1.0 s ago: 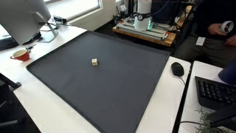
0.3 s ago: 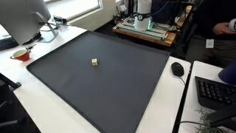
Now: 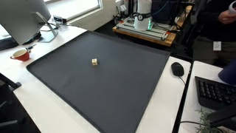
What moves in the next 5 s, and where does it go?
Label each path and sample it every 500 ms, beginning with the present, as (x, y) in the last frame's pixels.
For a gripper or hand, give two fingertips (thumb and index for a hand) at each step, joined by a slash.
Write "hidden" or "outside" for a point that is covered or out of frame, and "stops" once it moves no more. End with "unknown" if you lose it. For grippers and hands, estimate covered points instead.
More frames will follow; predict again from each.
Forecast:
hand in image on the left: (230, 12)/(235, 16) (232, 5)/(235, 9) (232, 1)/(235, 4) (218, 17)/(220, 22) (220, 27)/(211, 34) (222, 23)/(218, 28) (219, 26)/(216, 31) (214, 32)/(212, 37) (217, 35)/(213, 41) (221, 35)/(216, 40) (224, 33)/(218, 38)
gripper: outside outside outside outside/(112, 1) (89, 14)/(103, 14) (86, 16)/(101, 17) (96, 36)/(110, 34) (96, 39)/(110, 36) (90, 45)/(103, 41) (90, 52)/(103, 50) (87, 54)/(100, 52)

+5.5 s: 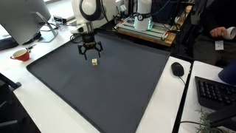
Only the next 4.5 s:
small wooden letter block: (94, 62) (94, 62) (94, 62) (94, 60) (93, 59) (92, 57) (92, 57) (92, 57) (94, 59) (94, 61)
hand in image on the left: (226, 31)/(220, 36) (222, 30)/(217, 36) (224, 28)/(218, 34) (226, 25)/(220, 32) (229, 22)/(222, 30) (231, 19)/(224, 28) (231, 19)/(225, 29) (226, 26)/(220, 32) (224, 28)/(218, 34) (229, 21)/(221, 27)
gripper: (87, 59)/(99, 57) (90, 61)/(99, 60) (92, 61)/(96, 61) (90, 60)/(95, 59) (90, 57)/(94, 56) (90, 57)/(94, 56) (90, 57)/(94, 56) (90, 57)/(95, 56) (91, 59)/(96, 58) (91, 60)/(97, 59)

